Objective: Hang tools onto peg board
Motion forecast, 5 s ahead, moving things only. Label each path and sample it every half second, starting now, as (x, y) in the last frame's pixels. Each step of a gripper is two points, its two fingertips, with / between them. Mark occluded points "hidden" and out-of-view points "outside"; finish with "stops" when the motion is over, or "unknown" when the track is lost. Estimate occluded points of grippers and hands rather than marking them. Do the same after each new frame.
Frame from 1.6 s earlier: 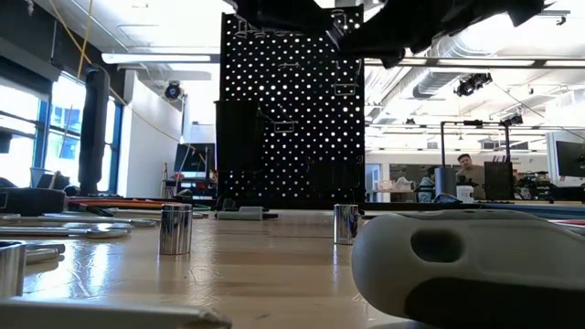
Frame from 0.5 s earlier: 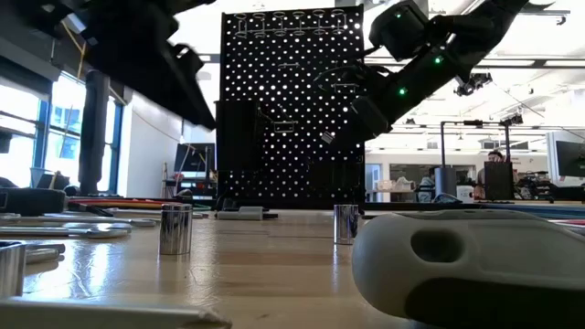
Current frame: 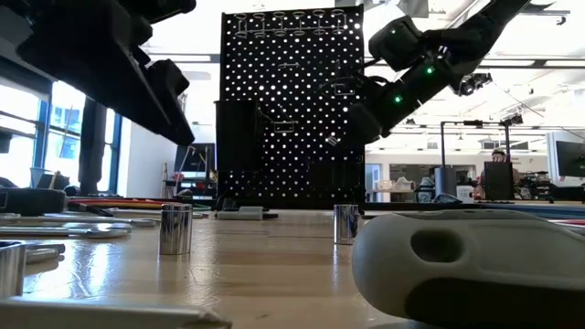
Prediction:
small chrome socket: (333, 140) (332, 147) (332, 152) hidden hidden hidden hidden hidden hidden hidden hidden
chrome socket: (175, 228) (175, 228) (175, 228) (175, 228) (177, 228) (183, 227) (209, 203) (238, 169) hidden hidden hidden
robot's left gripper: (191, 138)/(168, 127) (185, 195)/(148, 189) (202, 194)/(172, 190) (197, 194)/(168, 190) (197, 215)/(165, 214) (201, 215)/(185, 216) (213, 209)/(206, 209) (262, 116)/(259, 115) (295, 35)/(296, 34) outside outside
robot's right gripper: (334, 150)/(336, 149) (335, 157)/(337, 156) (333, 162)/(335, 161) (331, 162)/(337, 161) (330, 162)/(336, 161) (331, 164)/(337, 162) (335, 165)/(341, 164) (354, 126)/(358, 126) (363, 73)/(362, 79) outside outside

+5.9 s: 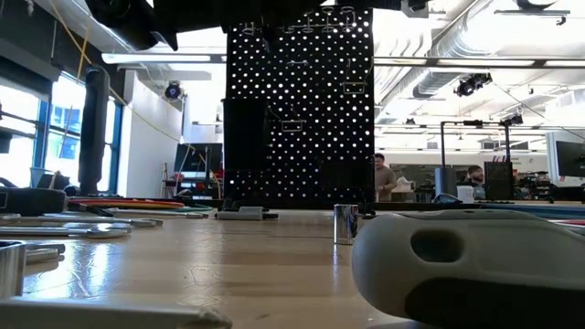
chrome socket: hidden hidden hidden hidden hidden hidden (354, 78) (349, 138) hidden hidden hidden
robot's left gripper: outside outside outside outside outside (338, 4)/outside (318, 45)/(325, 31) (287, 78)/(288, 67) (271, 83)/(269, 73) (265, 84)/(261, 73) (253, 95)/(247, 86)
robot's right gripper: outside outside outside outside outside (338, 13)/(339, 13) (365, 91)/(366, 90) (351, 143)/(353, 141) (346, 156)/(349, 154) (343, 159)/(350, 154) (352, 129)/(352, 129)

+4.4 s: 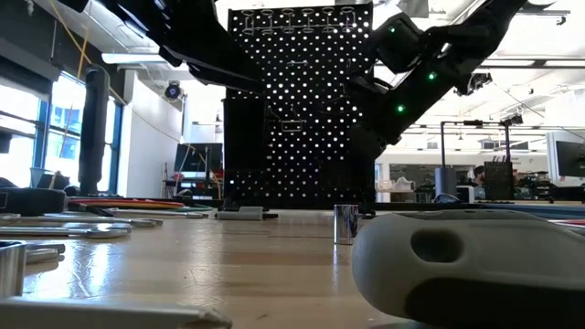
chrome socket: (346, 224) (346, 224) (346, 224) (346, 224) (355, 227) (370, 231) (364, 232) (356, 233) (349, 234) (349, 233) (325, 119)
robot's left gripper: (265, 84)/(261, 73) (256, 93)/(250, 83) (251, 96)/(244, 86) (247, 95)/(240, 82) (243, 89)/(235, 74) (240, 89)/(233, 73) (240, 90)/(233, 75) (241, 89)/(234, 74) (242, 88)/(235, 73) (242, 88)/(236, 72) (269, 51)/(268, 24)
robot's right gripper: (344, 161)/(350, 156) (350, 136)/(353, 133) (388, 165)/(368, 169) (368, 186)/(346, 190) (350, 218)/(332, 216) (356, 210)/(335, 207) (388, 230)/(348, 219) (385, 231)/(342, 216) (369, 250)/(332, 234) (364, 247)/(346, 240) (334, 124)/(324, 118)

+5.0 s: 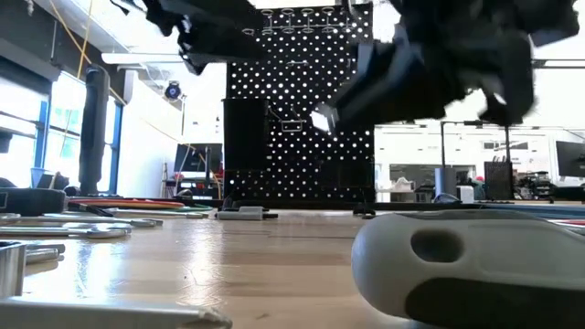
chrome socket: (325, 119) (324, 59) (324, 59) (326, 58) (328, 57) (331, 65) (338, 85) (353, 109) hidden hidden hidden
robot's left gripper: (269, 51)/(268, 24) (324, 63)/(328, 23) (333, 67)/(338, 29) (335, 60)/(338, 40) (336, 54)/(337, 42) (337, 61)/(338, 52) (333, 81)/(335, 77) (357, 98)/(361, 99) (353, 131)/(356, 133) (348, 136)/(359, 142) (358, 77)/(370, 81)
robot's right gripper: (334, 124)/(324, 118) (326, 68)/(321, 61) (327, 66)/(323, 57) (325, 61)/(321, 53) (325, 62)/(322, 54) (342, 66)/(341, 51) (402, 80)/(399, 69) (431, 104)/(425, 95) (454, 109)/(447, 100) (454, 109)/(447, 100) (497, 71)/(457, 76)

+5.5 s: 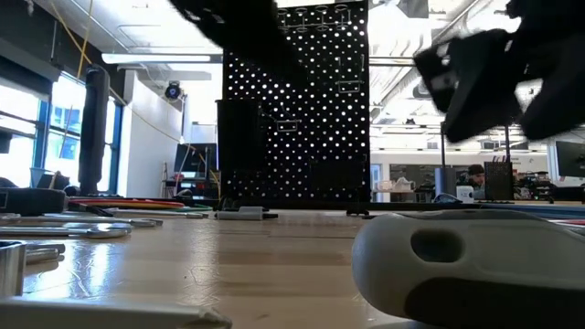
chrome socket: hidden hidden hidden hidden hidden hidden hidden (430, 48) hidden (365, 94) (346, 116)
robot's left gripper: (305, 78)/(307, 81) (262, 54)/(265, 44) outside outside outside outside outside (349, 26)/outside outside (357, 126)/(379, 127) (300, 155)/(310, 171)
robot's right gripper: (513, 142)/(446, 144) (519, 176)/(444, 178) (486, 182)/(420, 181) (487, 250)/(416, 237) (438, 230)/(393, 224) (417, 293)/(380, 279) (412, 275)/(391, 269) outside outside (375, 84)/(373, 82) (335, 117)/(337, 115)

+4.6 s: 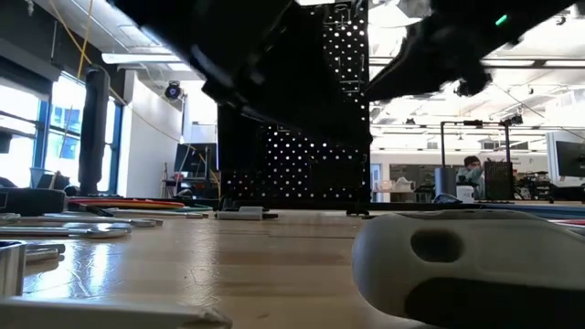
chrome socket: (365, 94) (342, 122) hidden hidden hidden hidden hidden hidden hidden hidden hidden
chrome socket: (5, 272) (5, 272) (5, 272) (5, 272) (5, 272) (5, 272) (5, 272) (21, 272) (81, 264) (199, 212) (295, 150)
phillips screwdriver: (112, 316) (112, 316) (112, 316) (112, 316) (112, 316) (112, 316) (112, 316) (111, 312) (110, 300) (111, 291) (111, 291)
robot's left gripper: (346, 132)/(366, 136) (297, 156)/(307, 172) (296, 157)/(308, 170) (292, 154)/(303, 166) (192, 63)/(155, 35) (85, 157)/outside (98, 196)/outside (98, 256)/outside (103, 263)/(75, 274) (232, 184)/(227, 187) (359, 76)/(366, 74)
robot's right gripper: (362, 97)/(362, 95) (332, 121)/(334, 120) (326, 146)/(328, 145) (327, 148)/(332, 144) (318, 139)/(321, 137) (325, 123)/(322, 123) (330, 125)/(326, 125) (333, 130)/(329, 130) (335, 132)/(330, 132) (342, 127)/(335, 127) (410, 133)/(392, 126)

